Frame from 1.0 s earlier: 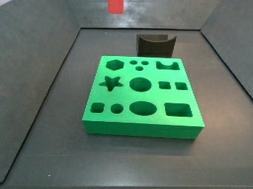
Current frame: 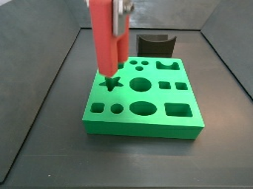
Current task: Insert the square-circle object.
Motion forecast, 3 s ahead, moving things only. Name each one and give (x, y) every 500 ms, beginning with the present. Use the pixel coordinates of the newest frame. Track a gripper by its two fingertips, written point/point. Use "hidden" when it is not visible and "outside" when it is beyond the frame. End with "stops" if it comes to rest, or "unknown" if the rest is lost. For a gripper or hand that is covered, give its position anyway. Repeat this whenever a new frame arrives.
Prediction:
red square-circle peg: (110, 34) (110, 51) (111, 67) (110, 80) (109, 90) (108, 99) (108, 107)
robot gripper: (119, 35)/(100, 29) (114, 54)/(101, 45) (109, 72)/(103, 60) (107, 84)/(107, 73) (107, 94)/(107, 83) (106, 104)/(107, 93) (106, 112)/(106, 101)

